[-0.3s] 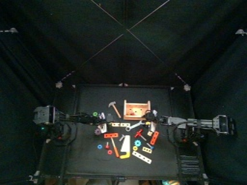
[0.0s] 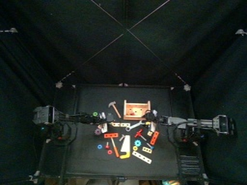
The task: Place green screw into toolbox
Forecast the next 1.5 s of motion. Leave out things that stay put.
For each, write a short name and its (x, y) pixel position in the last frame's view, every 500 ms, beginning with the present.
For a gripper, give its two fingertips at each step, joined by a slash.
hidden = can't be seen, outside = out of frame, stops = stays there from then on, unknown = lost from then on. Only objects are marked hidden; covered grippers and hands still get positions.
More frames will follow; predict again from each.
green screw: (110, 124) (121, 117) (124, 115) (128, 112)
left gripper: (111, 124)/(110, 122) (121, 119)/(120, 116) (125, 116)/(124, 114) (129, 113)/(127, 111)

